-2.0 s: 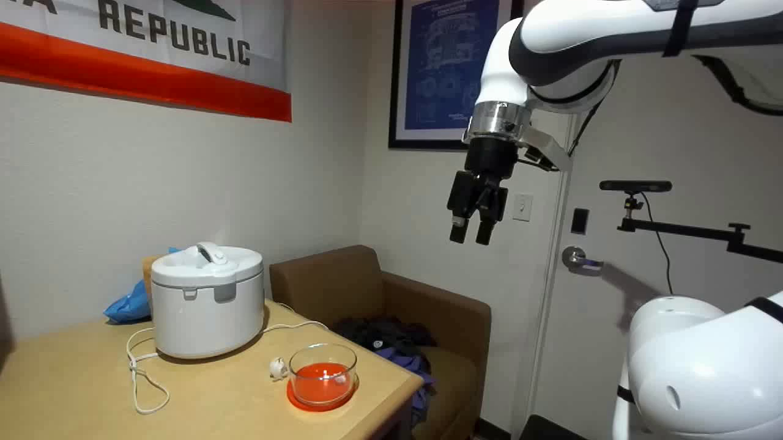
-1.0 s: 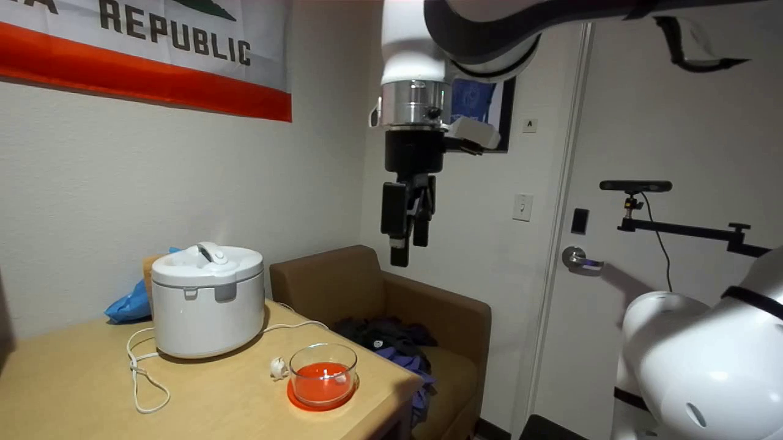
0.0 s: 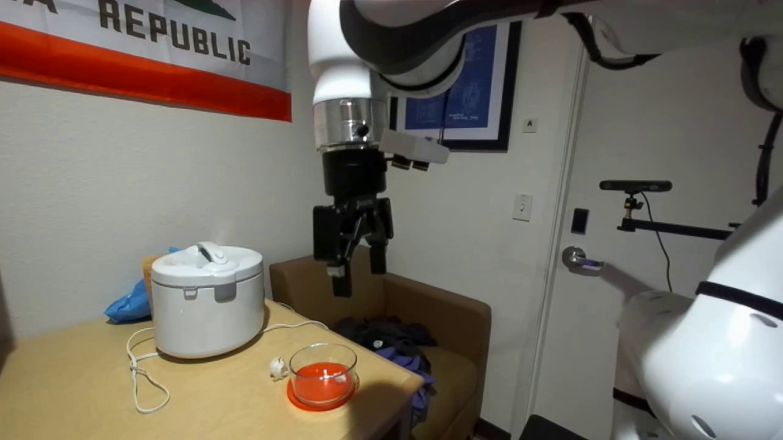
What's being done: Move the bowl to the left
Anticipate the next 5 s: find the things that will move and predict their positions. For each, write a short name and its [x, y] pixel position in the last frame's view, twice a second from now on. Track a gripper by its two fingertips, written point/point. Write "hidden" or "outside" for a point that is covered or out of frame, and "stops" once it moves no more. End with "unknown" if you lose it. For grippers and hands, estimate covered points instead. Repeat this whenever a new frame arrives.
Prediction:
gripper: [375, 274]/[343, 294] [320, 322]/[260, 357] [294, 325]/[231, 365] [260, 350]/[178, 392] [151, 426]/outside outside outside outside outside outside outside

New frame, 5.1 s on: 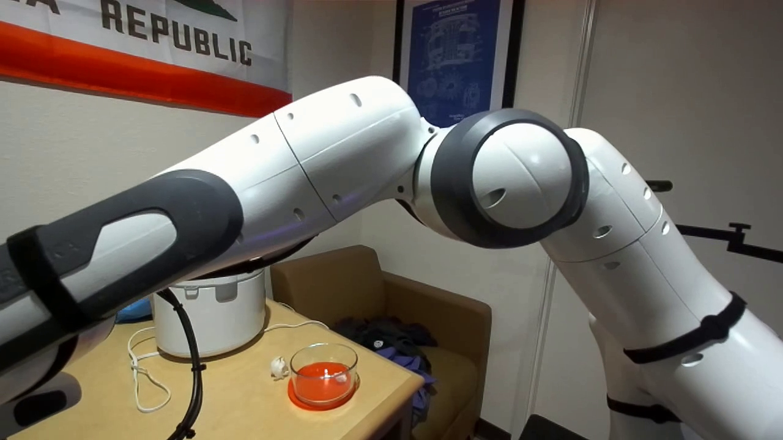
white bowl with handles: hidden hidden hidden hidden hidden hidden hidden hidden hidden [153, 429] [199, 412]
gripper: outside outside outside outside outside outside outside outside outside outside [246, 439]/[243, 435]

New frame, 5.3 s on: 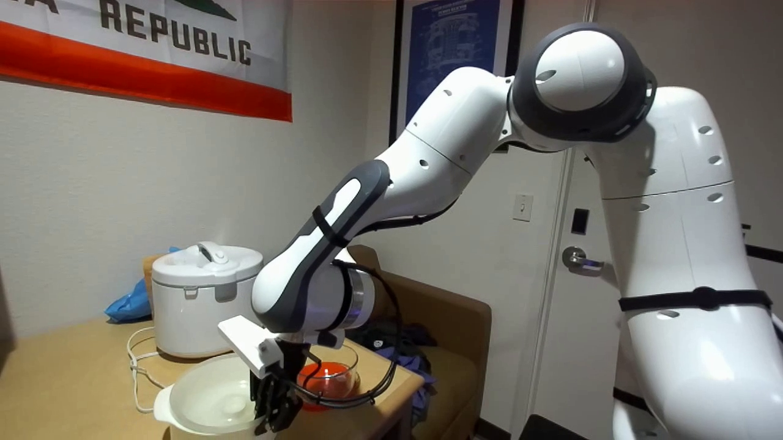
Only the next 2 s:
gripper: [262, 434]/[259, 431] outside/[267, 435] outside/[264, 438] outside/[261, 416] [306, 428]/[271, 390]

